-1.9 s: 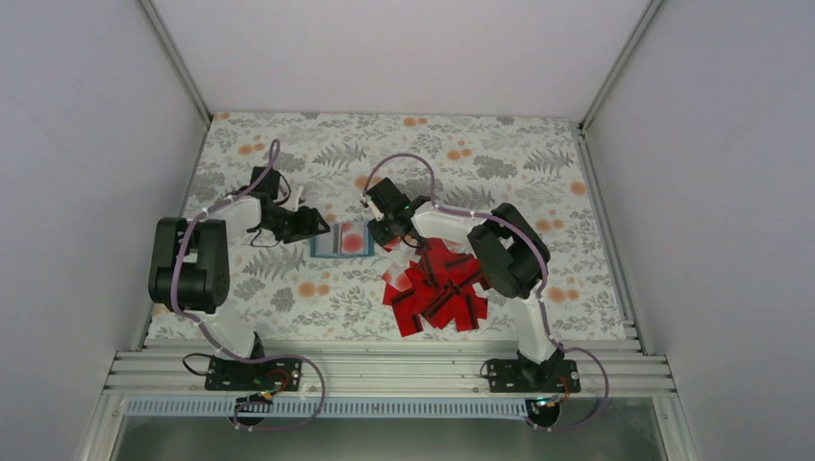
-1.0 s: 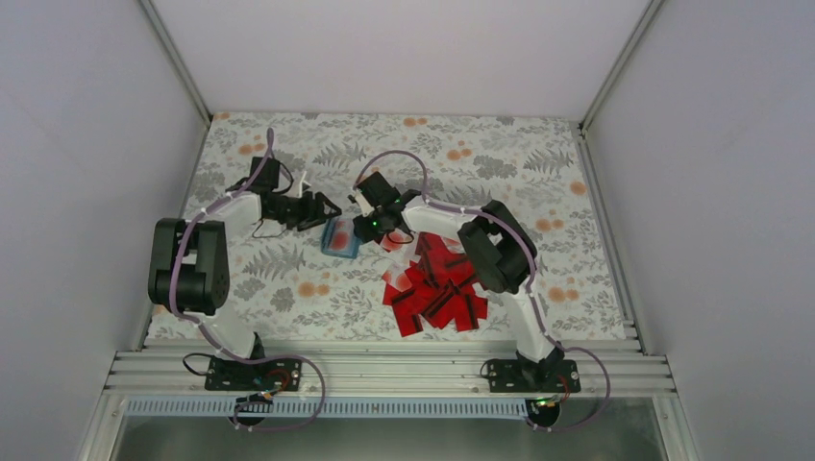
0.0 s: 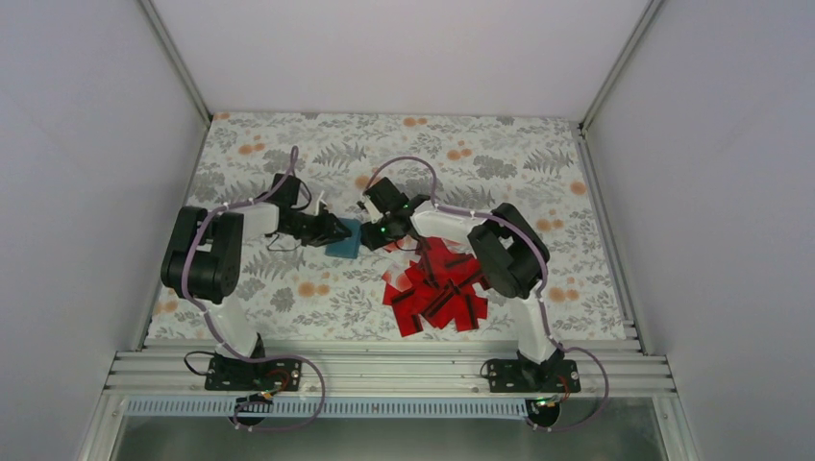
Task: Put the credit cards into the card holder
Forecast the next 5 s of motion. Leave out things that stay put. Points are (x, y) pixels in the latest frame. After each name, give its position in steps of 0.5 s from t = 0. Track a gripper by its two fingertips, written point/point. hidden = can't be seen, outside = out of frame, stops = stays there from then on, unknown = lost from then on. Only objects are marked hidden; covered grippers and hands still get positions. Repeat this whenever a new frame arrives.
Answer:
robot's left gripper: (344, 237)/(350, 234) (328, 223)/(340, 222) (320, 234)/(333, 234) (329, 241)/(341, 241) (334, 238)/(343, 239) (337, 237)/(346, 238) stops
robot's right gripper: (363, 241)/(374, 237) (362, 234)/(374, 230) (380, 223)/(395, 221) (379, 240)/(394, 240) (375, 236)/(384, 237) (373, 234)/(380, 236) (369, 236)/(376, 239) stops

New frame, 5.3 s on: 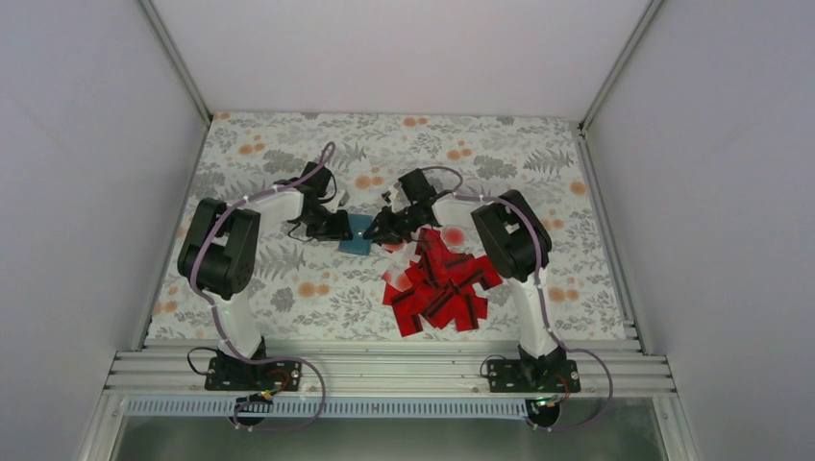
robot's right gripper: (364, 237)/(369, 240) (360, 235)/(368, 240) (360, 235)/(368, 240) (358, 234)/(367, 240) (360, 236)/(367, 241) (359, 235)/(367, 241) (361, 239)/(369, 244) (360, 241)/(367, 246) (356, 239)/(364, 244) (364, 242)/(377, 245) (375, 241)/(387, 244)

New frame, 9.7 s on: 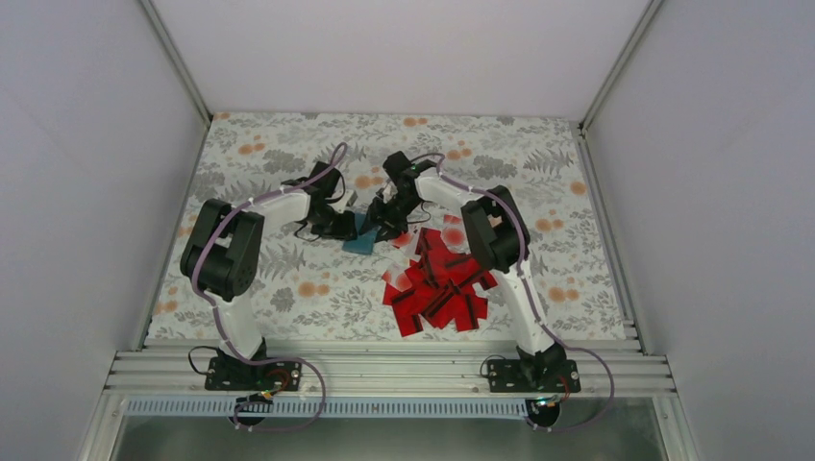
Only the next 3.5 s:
robot's left gripper: (348, 237)/(357, 238) (334, 235)/(353, 236) (296, 182)/(335, 185) (250, 174)/(296, 176) (245, 207)/(287, 211) (245, 192)/(285, 195) stops
robot's right gripper: (360, 235)/(374, 242) (356, 229)/(380, 235) (382, 158)/(421, 151) (483, 181)/(530, 173) (494, 213)/(535, 209) (497, 206)/(534, 200) (497, 202)/(533, 196) (499, 198)/(536, 193)

